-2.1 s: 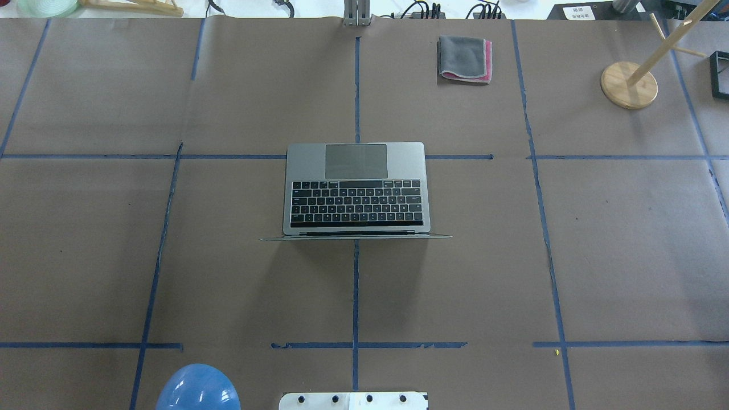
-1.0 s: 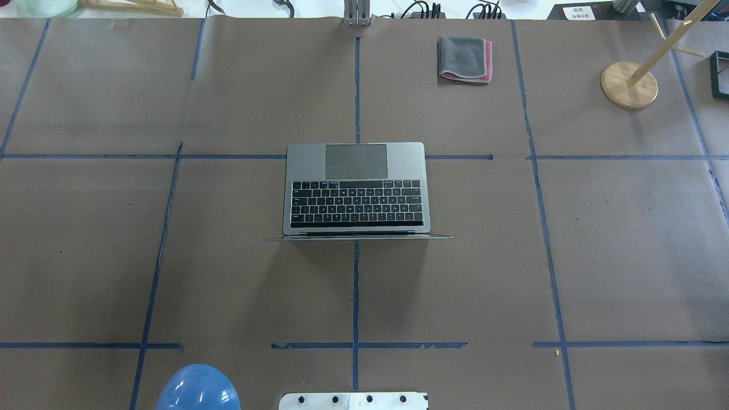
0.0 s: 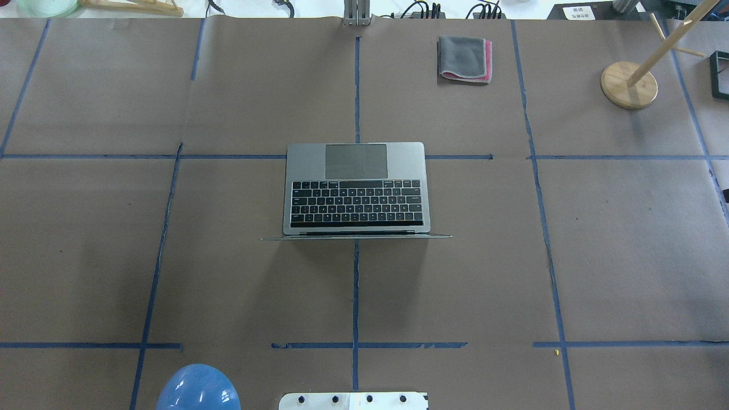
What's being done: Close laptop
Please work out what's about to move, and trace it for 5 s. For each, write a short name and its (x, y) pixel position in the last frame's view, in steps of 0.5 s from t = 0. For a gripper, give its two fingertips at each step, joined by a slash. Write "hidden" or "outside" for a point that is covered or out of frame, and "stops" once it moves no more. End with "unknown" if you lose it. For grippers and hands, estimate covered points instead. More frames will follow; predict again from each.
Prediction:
robot's left gripper: outside (23, 186)/(56, 190) (94, 223)/(129, 224) (148, 270)/(184, 272) (194, 281)/(221, 281) (254, 277)/(254, 277) (290, 279)/(290, 279) (297, 278)/(297, 278) (296, 277)/(296, 277) (292, 265)/(292, 265) (285, 249)/(286, 249)
robot's right gripper: (724, 197)/outside (620, 212)/(652, 215) (548, 248)/(582, 252) (504, 298)/(540, 299) (465, 304)/(483, 306) (434, 290)/(434, 290) (428, 284)/(428, 284) (426, 261)/(426, 261) (429, 251)/(429, 251) stops

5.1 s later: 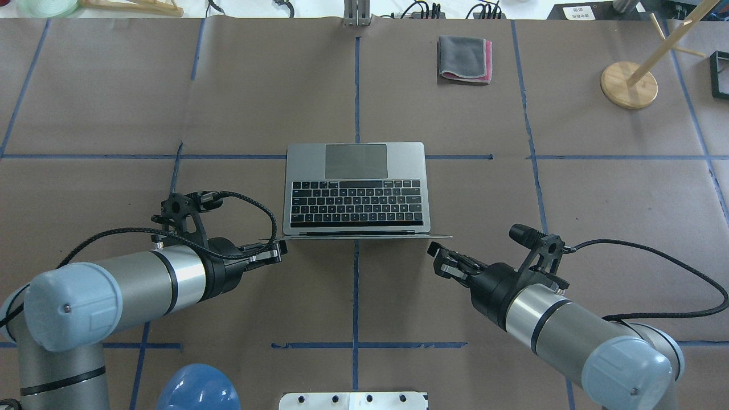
robot's left gripper: (285, 247)/(285, 247) (279, 235)/(280, 235) (278, 219)/(278, 219) (284, 207)/(285, 206) (283, 195)/(283, 195) (284, 186)/(285, 186) (291, 178)/(291, 178) (294, 172)/(295, 172) (295, 175)/(295, 175) (288, 179)/(293, 178) (259, 186)/(297, 180)
robot's right gripper: (431, 247)/(431, 247) (432, 239)/(432, 239) (432, 228)/(432, 228) (425, 214)/(425, 214) (419, 202)/(419, 202) (415, 190)/(415, 190) (416, 181)/(416, 181) (412, 170)/(412, 170) (407, 169)/(407, 169) (402, 174)/(417, 179) (406, 177)/(447, 186)

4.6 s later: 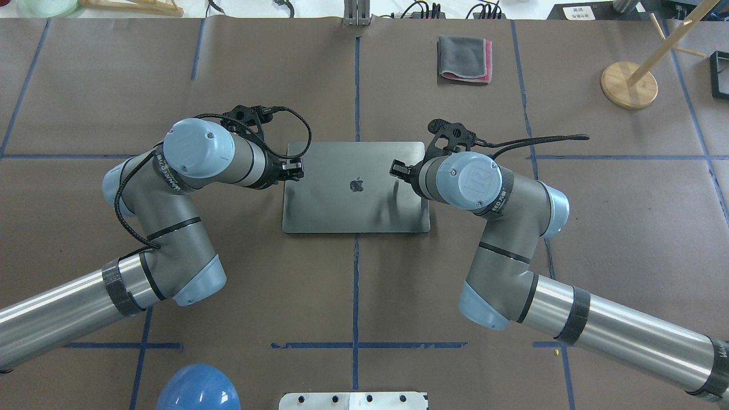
robot's left gripper: (280, 181)/(296, 178) (252, 187)/(293, 182) (196, 187)/(241, 188) (79, 181)/(127, 190) outside outside outside outside stops
robot's right gripper: (402, 175)/(424, 183) (413, 177)/(454, 184) (466, 174)/(511, 172) (568, 163)/(613, 151) (716, 161)/outside outside outside outside outside outside outside

